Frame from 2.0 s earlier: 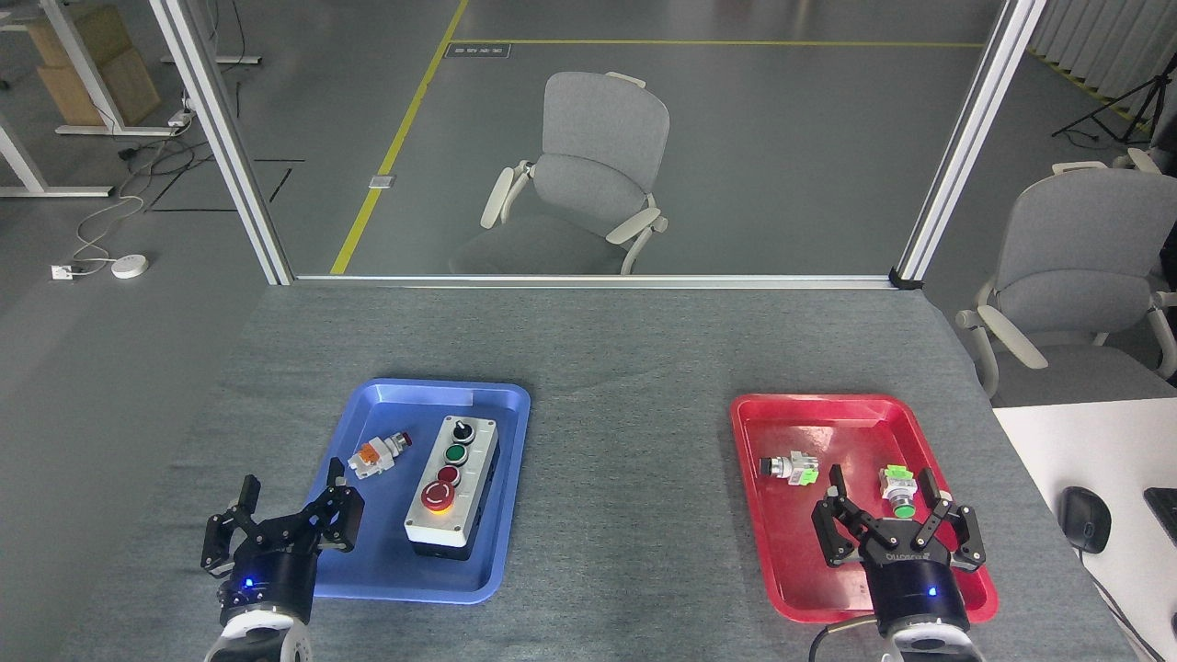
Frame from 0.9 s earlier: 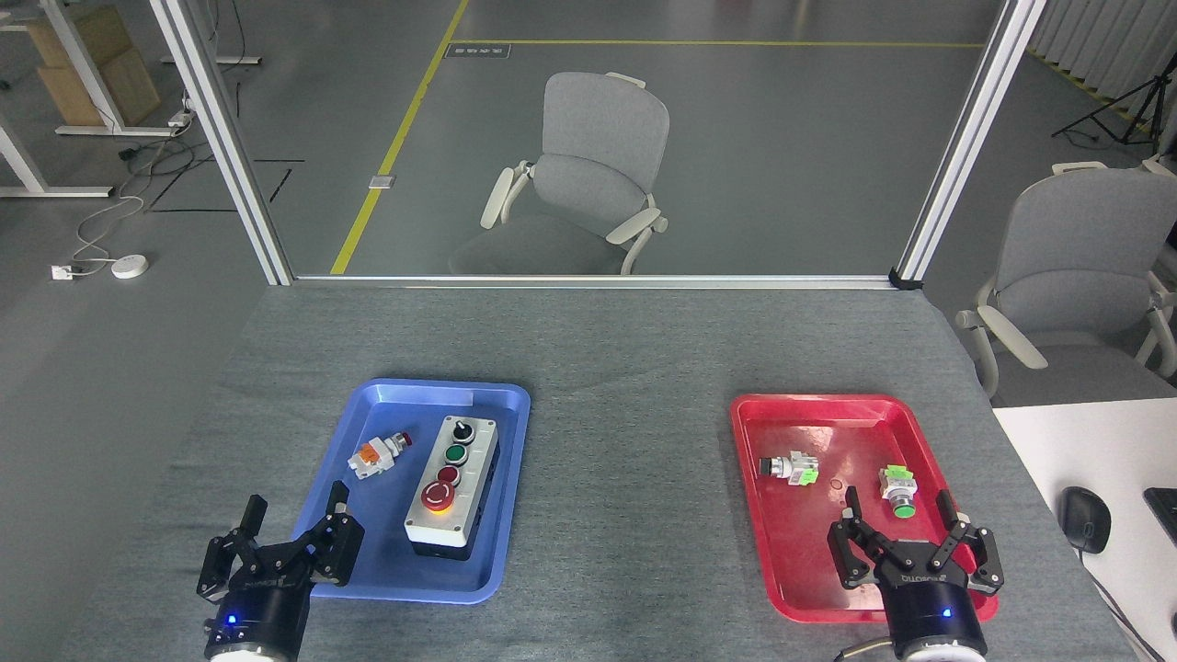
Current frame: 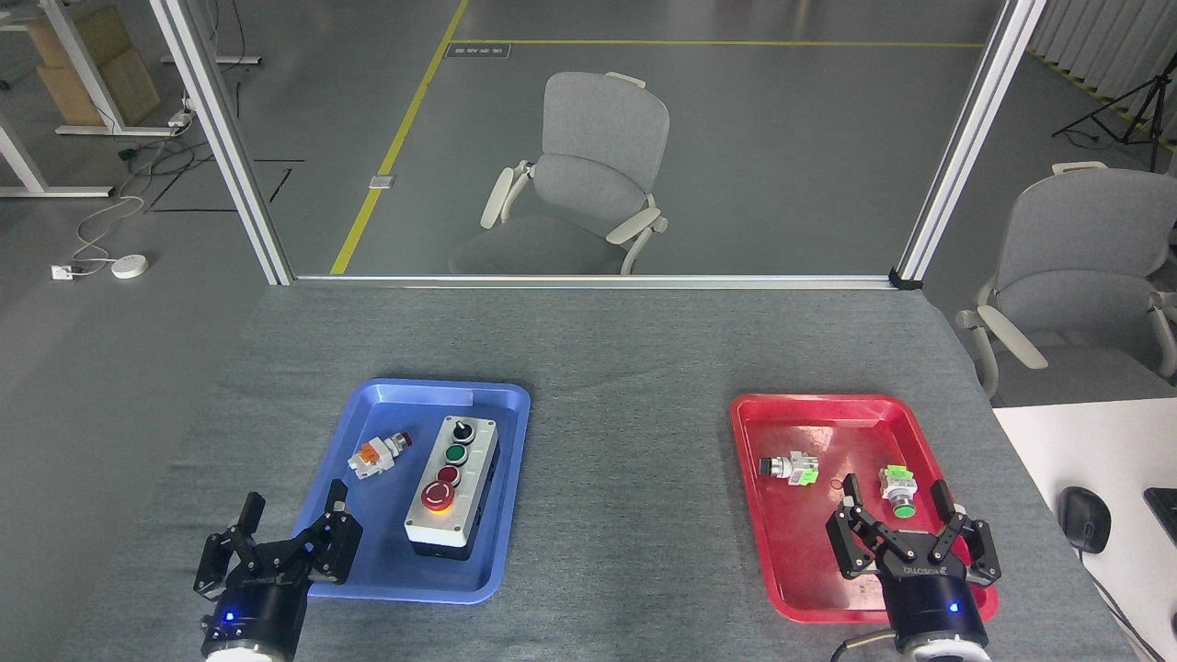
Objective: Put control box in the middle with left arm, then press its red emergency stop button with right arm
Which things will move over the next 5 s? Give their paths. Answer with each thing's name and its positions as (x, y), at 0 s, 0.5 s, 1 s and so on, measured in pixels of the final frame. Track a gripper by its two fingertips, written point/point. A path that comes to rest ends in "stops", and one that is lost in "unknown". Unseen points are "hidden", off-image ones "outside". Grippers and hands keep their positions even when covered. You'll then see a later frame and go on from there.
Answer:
robot's left gripper: (256, 495)/(331, 482) (240, 496)/(317, 484) (242, 495)/(323, 491) (279, 492)/(358, 491) (325, 510)/(402, 514) (399, 526)/(474, 533) (404, 522)/(478, 527) (405, 518)/(476, 522) (393, 515)/(464, 518) (394, 510)/(462, 510) (427, 479)/(453, 479)

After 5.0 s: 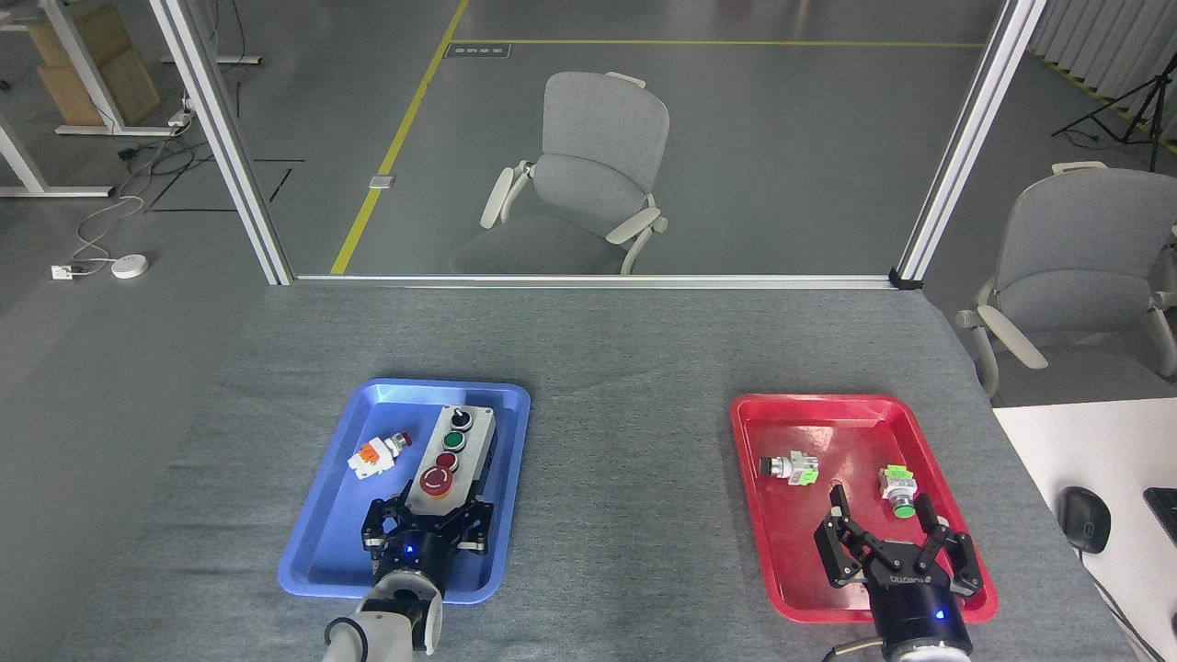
grey control box with buttons: (452, 467) (429, 416) (552, 423) (612, 462) (623, 477) (631, 490) stops
robot's left gripper: (433, 478)/(450, 478) (417, 432)/(417, 432) (533, 434)/(533, 434) (598, 469)/(598, 469) (579, 484)/(632, 504) (574, 501)/(639, 526) (447, 509)/(516, 530) (290, 426)/(368, 424) (275, 426)/(349, 414) (284, 425)/(358, 412) (292, 431)/(365, 419)
robot's right gripper: (915, 496)/(838, 490) (911, 496)/(835, 491) (914, 499)/(838, 494) (917, 500)/(840, 494) (915, 502)/(838, 495) (906, 502)/(830, 496) (903, 505)/(830, 499) (854, 494)/(822, 493) (747, 472)/(747, 472) (673, 457)/(673, 457) (625, 480)/(625, 480)

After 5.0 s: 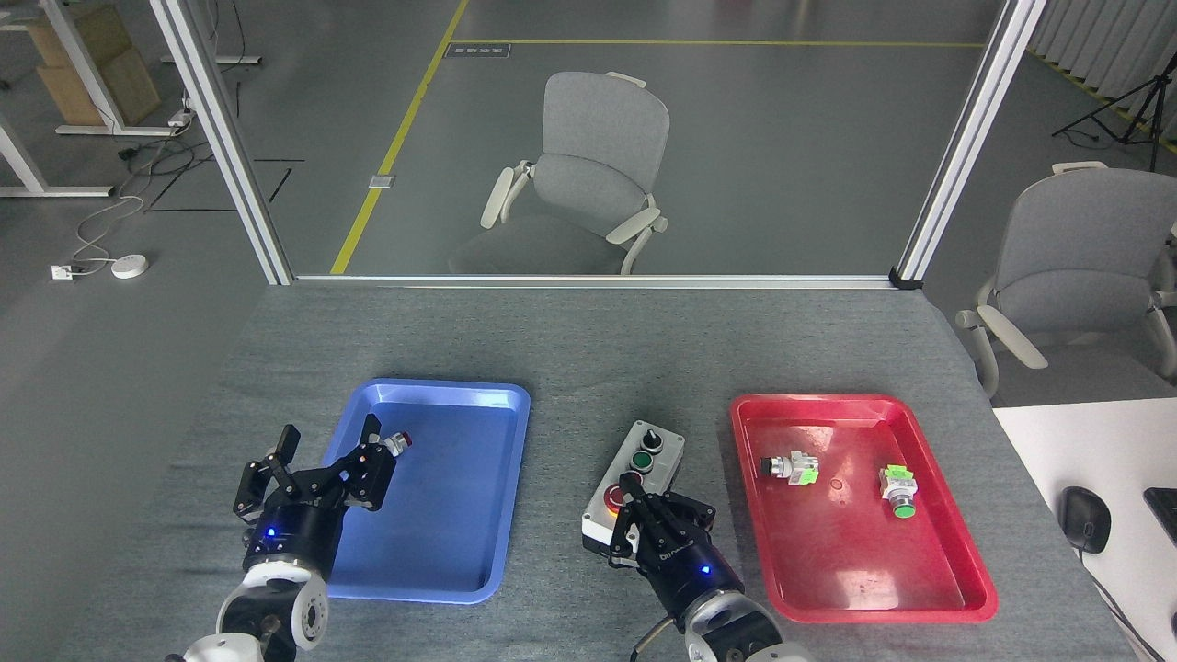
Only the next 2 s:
robot's left gripper: (291, 430)/(364, 418) (342, 461)/(412, 451) stops
robot's right gripper: (625, 479)/(625, 479) (624, 506)/(624, 506) (693, 450)/(663, 456) (864, 485)/(792, 483) (916, 502)/(840, 496)

